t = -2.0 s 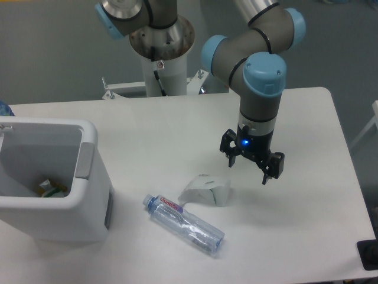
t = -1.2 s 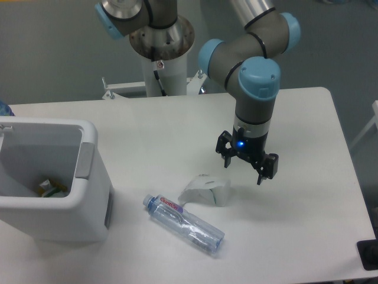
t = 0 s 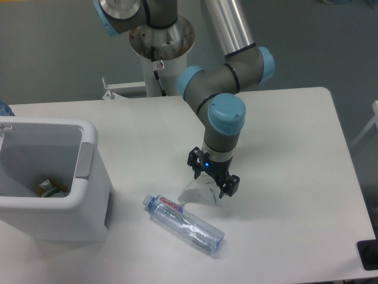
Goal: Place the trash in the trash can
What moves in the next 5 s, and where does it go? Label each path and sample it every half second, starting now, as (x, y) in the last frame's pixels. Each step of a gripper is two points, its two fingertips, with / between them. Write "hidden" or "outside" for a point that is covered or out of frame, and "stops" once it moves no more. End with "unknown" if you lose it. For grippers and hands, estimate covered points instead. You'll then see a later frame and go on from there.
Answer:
crumpled white wrapper: (206, 191) (213, 198) (209, 199) (194, 200) (154, 184) (66, 164) (56, 174) (66, 181) stops
gripper: (223, 197)/(199, 179) (212, 189)/(212, 189) (206, 181)/(206, 181) (187, 187)/(187, 187) (152, 170)/(152, 170) (59, 145)/(59, 145) (58, 150)/(28, 120) (123, 176)/(83, 151) (209, 204)/(171, 190) (226, 223)/(191, 225) (224, 225)/(192, 236)

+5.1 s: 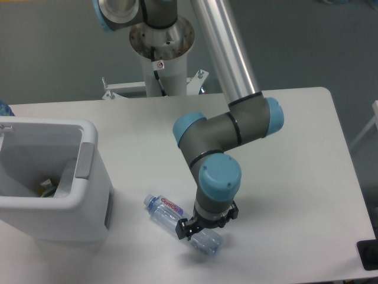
crumpled white wrapper: (66, 181) (66, 181) (66, 181) (66, 181) (66, 181) (66, 181) (66, 181) (66, 181) (66, 181) hidden (66, 190)
clear plastic water bottle: (184, 227) (183, 227) (183, 228) (185, 231) (185, 235) (184, 239) (161, 233) (98, 206) (33, 176) (29, 173) (31, 182)
gripper: (222, 224)/(191, 236) (217, 230)/(188, 245) (214, 233)/(185, 247) (206, 243)/(187, 252) (204, 253)/(188, 260) (206, 257)/(187, 261) (191, 258)/(168, 258) (89, 216)/(61, 205) (10, 201)/outside (25, 199)/outside (96, 211)/(48, 181)

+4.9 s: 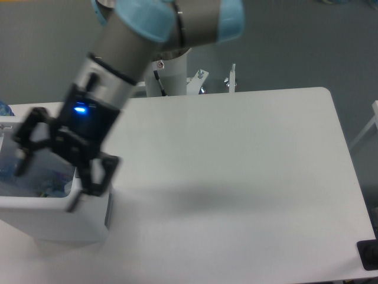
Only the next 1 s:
clear plastic water bottle: (31, 179) (32, 191) (32, 191)
gripper: (66, 205)/(21, 173) (219, 229)/(171, 209) (290, 218)/(248, 208)

